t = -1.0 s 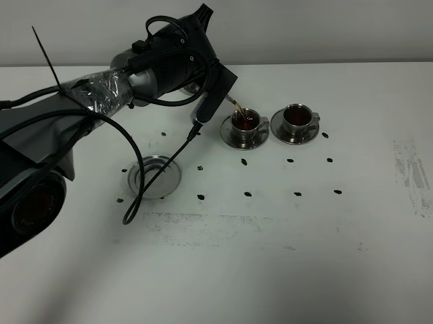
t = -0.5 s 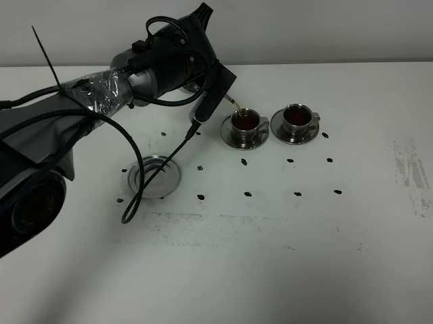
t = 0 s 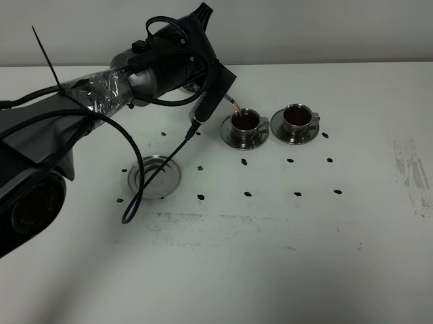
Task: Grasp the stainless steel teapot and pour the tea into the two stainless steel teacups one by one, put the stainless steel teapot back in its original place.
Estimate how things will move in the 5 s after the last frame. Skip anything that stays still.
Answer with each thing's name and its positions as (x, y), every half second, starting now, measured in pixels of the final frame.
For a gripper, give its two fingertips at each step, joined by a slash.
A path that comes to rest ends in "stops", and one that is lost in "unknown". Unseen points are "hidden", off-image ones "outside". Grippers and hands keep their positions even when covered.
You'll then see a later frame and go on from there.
stainless steel teapot: (193, 74) (195, 84) (197, 94) (211, 111) (224, 136) (236, 159) (237, 154) (197, 137) (161, 142) (152, 161) (153, 164)
black robot gripper: (151, 82)/(154, 75) (155, 102)/(159, 94) (160, 122)/(163, 113) (167, 144)/(169, 134) (183, 171)/(184, 161) (204, 194)/(202, 184) (211, 191)/(206, 182) (183, 173)/(174, 166) (157, 173)/(146, 168) (152, 188)/(140, 183) (154, 191)/(142, 186)

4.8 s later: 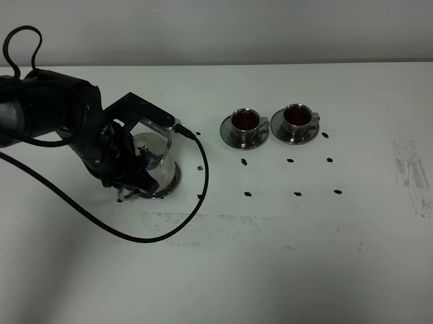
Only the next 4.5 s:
black robot gripper: (154, 190)/(142, 186) (154, 191)/(143, 186) (155, 191)/(141, 183) (152, 180)/(139, 160) (115, 144)/(111, 120) outside outside outside outside outside

